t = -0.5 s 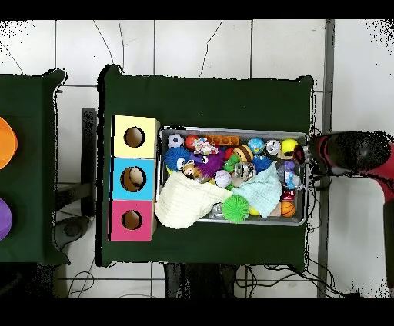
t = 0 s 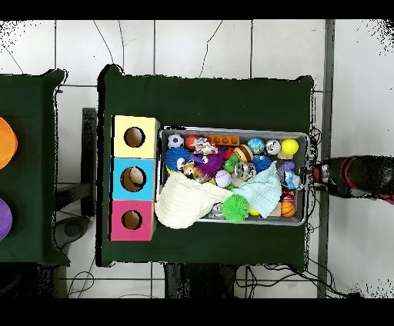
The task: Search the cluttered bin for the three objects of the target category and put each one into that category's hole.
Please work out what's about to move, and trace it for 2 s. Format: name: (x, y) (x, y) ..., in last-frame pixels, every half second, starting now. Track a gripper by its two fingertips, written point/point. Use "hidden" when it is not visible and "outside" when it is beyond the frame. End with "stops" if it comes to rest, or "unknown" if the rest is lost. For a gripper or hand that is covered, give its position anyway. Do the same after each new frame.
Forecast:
robot gripper: (302, 170)/(299, 186) (296, 178)/(294, 193) (291, 186)/(290, 201) (288, 190)/(286, 204) (284, 191)/(283, 205)

